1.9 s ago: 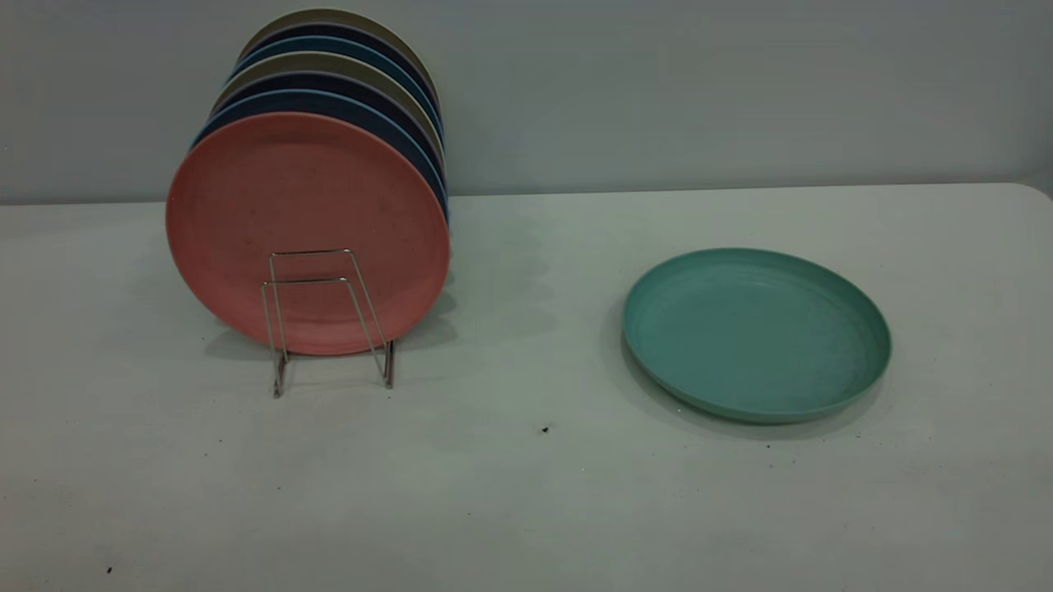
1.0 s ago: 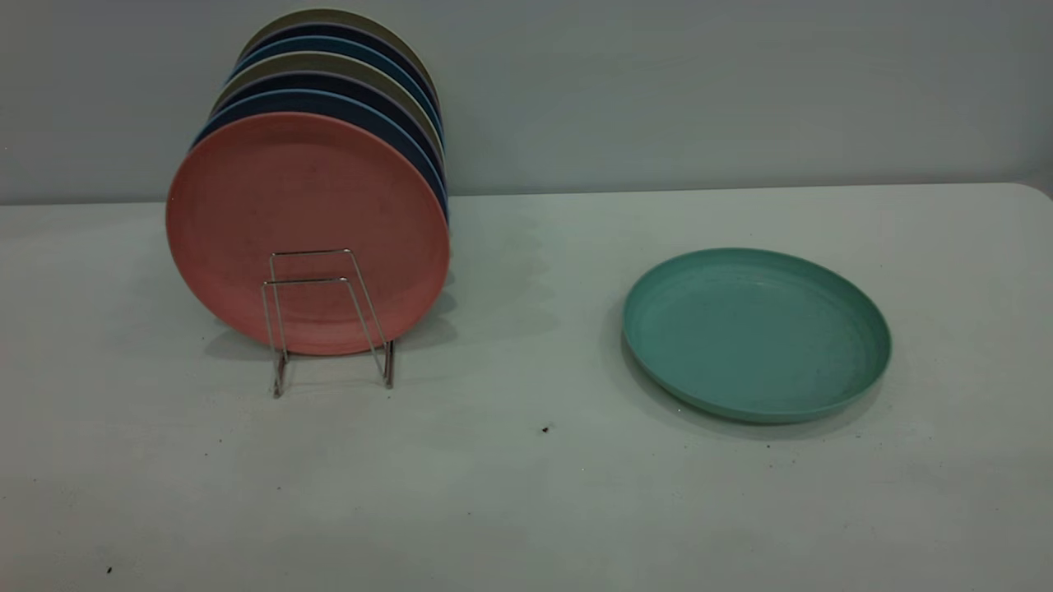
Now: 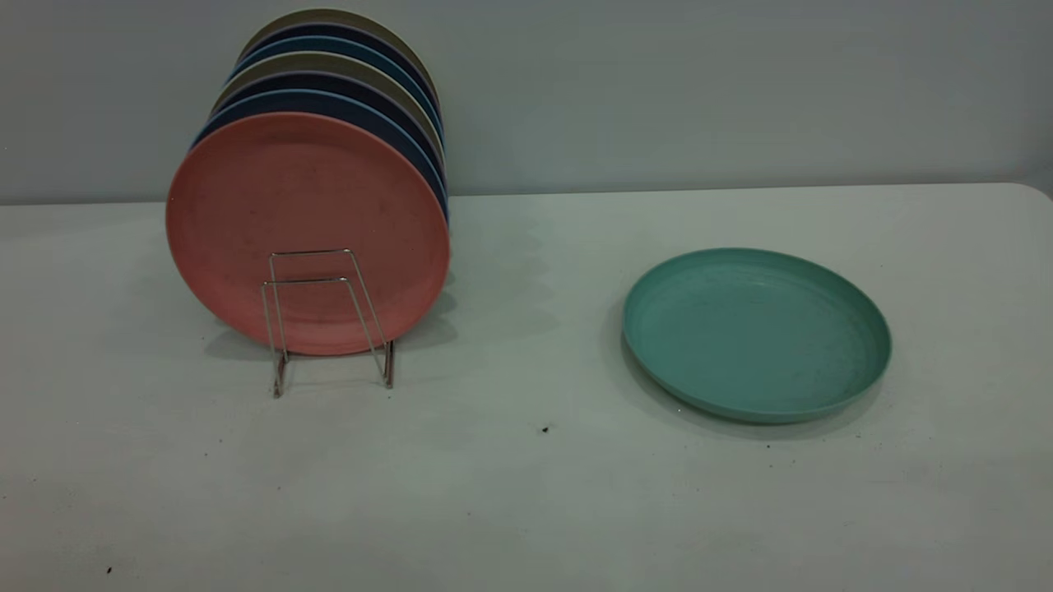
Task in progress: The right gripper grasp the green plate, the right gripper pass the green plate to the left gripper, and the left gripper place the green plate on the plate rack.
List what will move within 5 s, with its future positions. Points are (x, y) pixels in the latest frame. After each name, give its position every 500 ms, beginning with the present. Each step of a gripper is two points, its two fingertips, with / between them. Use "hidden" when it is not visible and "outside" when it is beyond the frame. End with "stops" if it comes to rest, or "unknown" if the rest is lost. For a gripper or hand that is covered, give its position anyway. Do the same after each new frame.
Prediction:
robot's left gripper: outside outside outside outside outside outside outside outside outside outside outside/(9, 92)
robot's right gripper: outside outside outside outside (959, 127)/(1017, 139) (957, 177)/(994, 206) (932, 276)/(970, 296) (894, 315)/(928, 337) (838, 327)/(873, 345) (863, 334)/(871, 337) (862, 325)/(863, 326)

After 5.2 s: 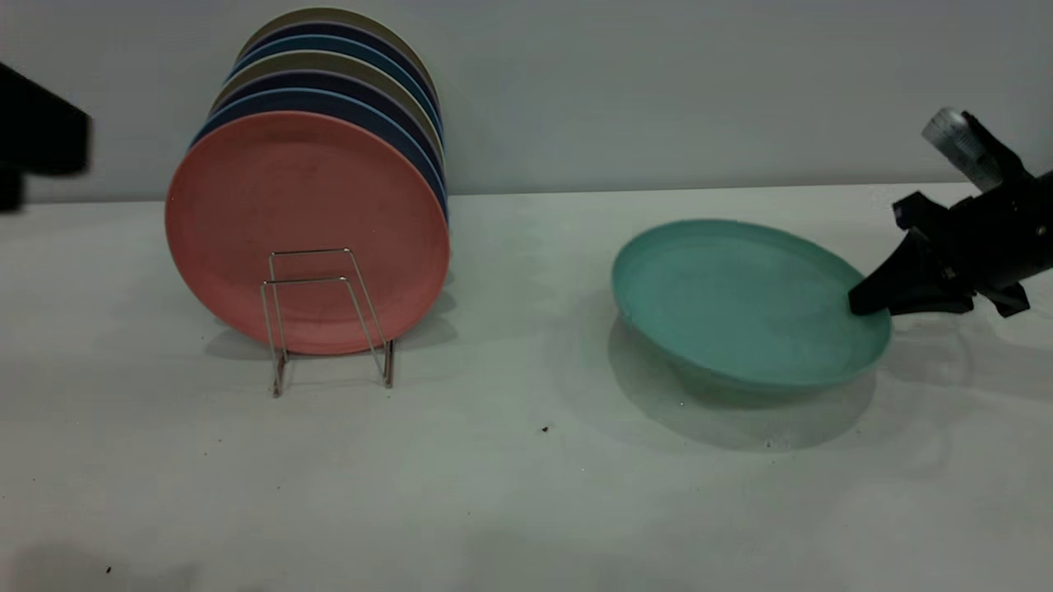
green plate: (752, 304) (719, 265) (638, 273) (584, 277) (501, 274) (464, 270) (389, 215) (255, 130) (265, 140) (275, 149) (283, 177)
robot's left gripper: (14, 180)/(72, 144) (187, 200)/(230, 152) (351, 248)/(396, 209) (396, 287)/(441, 249) (404, 285)/(439, 255) (402, 263)/(414, 256) (348, 171)/(353, 177) (266, 24)/(265, 38) (274, 13)/(272, 28) (289, 71)/(288, 85) (274, 134)/(272, 147)
robot's right gripper: (858, 308)/(859, 309) (824, 249)/(825, 250) (748, 246)/(748, 247) (697, 254)/(698, 255) (614, 237)/(615, 238) (628, 226)/(653, 247) (803, 248)/(835, 279) (845, 288)/(883, 311) stops

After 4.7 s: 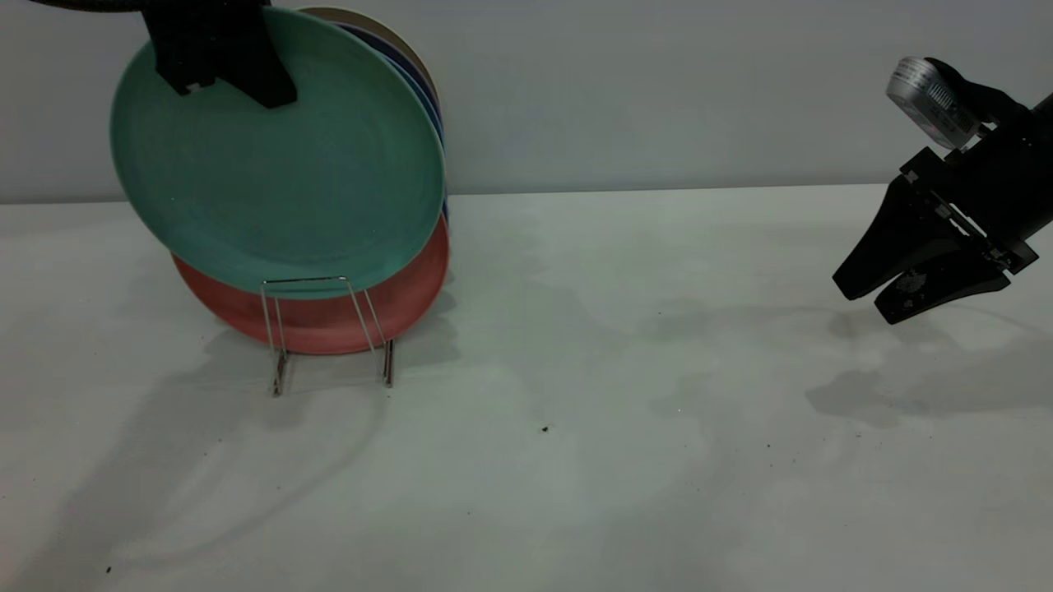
green plate: (278, 153) (286, 191) (294, 229) (301, 260) stops
robot's left gripper: (289, 76)/(288, 90) (271, 147)/(268, 161) (284, 140)/(282, 166) (275, 105)/(272, 138) outside outside outside outside outside outside outside
robot's right gripper: (846, 289)/(883, 312) (846, 290)/(883, 313) (846, 290)/(883, 313) (846, 290)/(883, 312) (846, 291)/(882, 315) (921, 274)/(977, 270) (1037, 110)/outside outside outside outside outside

